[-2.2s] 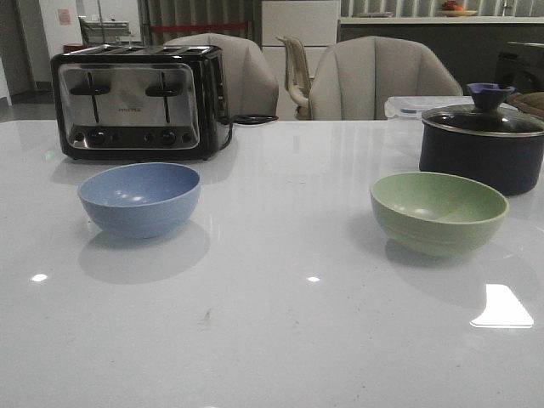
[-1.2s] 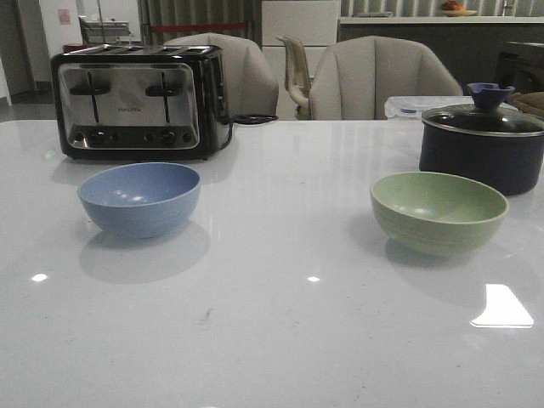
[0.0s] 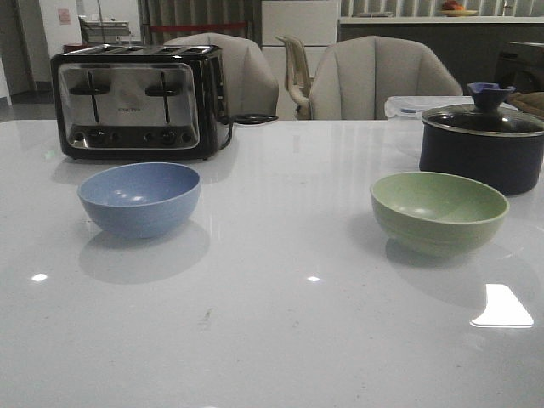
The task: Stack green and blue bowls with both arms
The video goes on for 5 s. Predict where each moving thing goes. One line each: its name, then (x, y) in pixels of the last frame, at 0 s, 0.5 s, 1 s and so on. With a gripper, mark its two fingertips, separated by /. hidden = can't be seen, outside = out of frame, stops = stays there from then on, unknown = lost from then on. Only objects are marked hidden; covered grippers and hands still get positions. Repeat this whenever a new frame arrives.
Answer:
green bowl: (439, 212) (439, 212) (439, 212) (438, 212) (432, 211) (390, 195) (309, 214) (272, 244) stops
robot's right gripper: outside outside outside (471, 196)/(530, 197) (461, 224)/(492, 225) (466, 196)/(484, 196) (326, 213)/(342, 212) (293, 230)/(330, 225) (331, 112)/(375, 105) (529, 171)/outside outside

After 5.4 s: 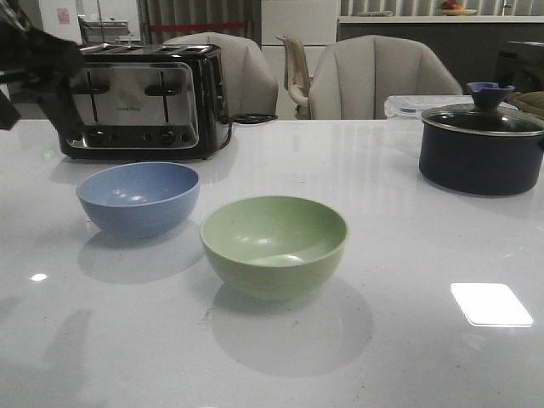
blue bowl: (139, 199) (135, 181) (132, 162) (173, 141) (265, 142) (282, 213) (274, 221) stops
robot's left gripper: (16, 136)/(66, 143) (84, 195)/(122, 203) (101, 196)/(113, 198) (101, 90)/(112, 92) (225, 138)/(236, 142) (238, 186)/(263, 197) (198, 73)/(246, 84) outside/(16, 14) outside outside outside

